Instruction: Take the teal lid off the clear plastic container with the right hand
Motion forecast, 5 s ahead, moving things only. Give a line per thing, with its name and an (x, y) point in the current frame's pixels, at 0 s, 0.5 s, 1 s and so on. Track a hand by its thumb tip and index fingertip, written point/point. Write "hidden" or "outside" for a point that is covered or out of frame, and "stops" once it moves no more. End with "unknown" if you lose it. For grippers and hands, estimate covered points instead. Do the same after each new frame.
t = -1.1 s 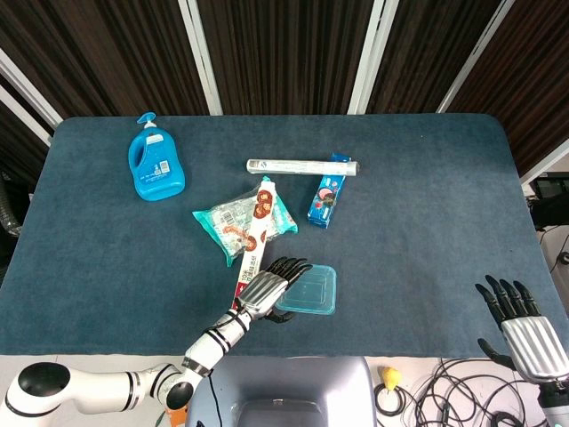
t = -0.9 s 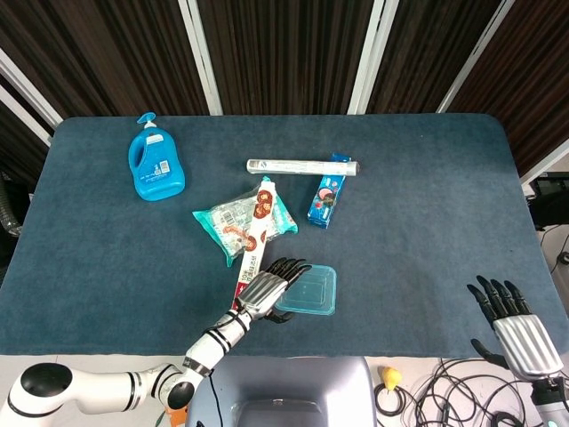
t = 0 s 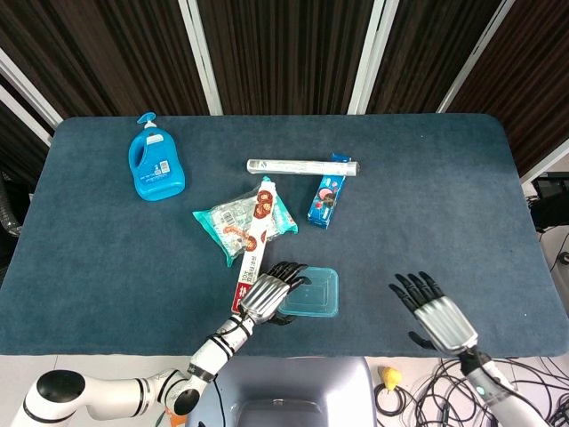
teal plastic lid: (309, 292) (307, 291) (305, 292) (304, 293) (304, 292) (304, 291) (303, 290) (301, 289) (300, 290) (300, 289) (325, 278)
clear plastic container: (309, 293) (307, 292) (305, 293) (304, 293) (304, 293) (304, 292) (302, 291) (300, 291) (300, 294) (298, 288) (296, 294)
left robot hand: (295, 318)/(311, 282) (295, 317)/(309, 282) (294, 318)/(308, 283) (293, 318)/(308, 284) (293, 317)/(308, 283) (293, 316)/(307, 283) (291, 316)/(305, 283) (290, 315)/(304, 281) (292, 318)/(302, 277) (285, 309)/(296, 257) (264, 286)/(272, 237)
right robot hand: (410, 334)/(389, 286) (343, 330)/(321, 295) (326, 325)/(316, 307) (325, 319)/(318, 303) (327, 318)/(319, 302) (327, 316)/(320, 300) (324, 314)/(317, 297) (320, 313)/(313, 295) (316, 318)/(308, 300) (316, 315)/(311, 301) (340, 305)/(337, 290)

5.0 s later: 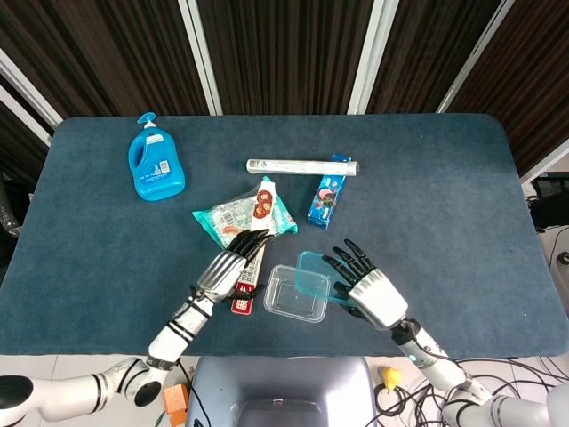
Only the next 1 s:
teal plastic lid: (325, 278) (376, 259) (372, 271)
left robot hand: (264, 286)/(272, 237) (215, 290)/(228, 242) (206, 289)/(220, 242)
right robot hand: (340, 305)/(337, 290) (387, 284)/(382, 263) (380, 297)/(364, 254)

